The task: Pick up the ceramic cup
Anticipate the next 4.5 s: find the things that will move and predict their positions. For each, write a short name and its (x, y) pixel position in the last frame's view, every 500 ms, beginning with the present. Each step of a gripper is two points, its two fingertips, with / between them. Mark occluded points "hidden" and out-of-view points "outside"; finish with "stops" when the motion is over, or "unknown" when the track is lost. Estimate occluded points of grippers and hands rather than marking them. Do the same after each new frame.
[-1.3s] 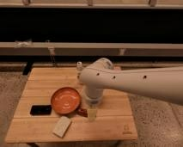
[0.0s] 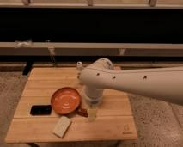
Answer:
white cup: hidden hidden hidden (97, 96) (97, 96) (97, 96) (97, 96) (98, 92) (95, 87) (91, 85)
robot's right gripper: (91, 120)/(85, 98) (91, 120)/(85, 98) (91, 118)/(85, 96) (94, 110)/(89, 91) (95, 108)/(91, 91) (96, 107)/(94, 95) (96, 102)/(96, 100) (98, 95)/(98, 94) (96, 91)/(96, 90) (93, 90)/(92, 89)

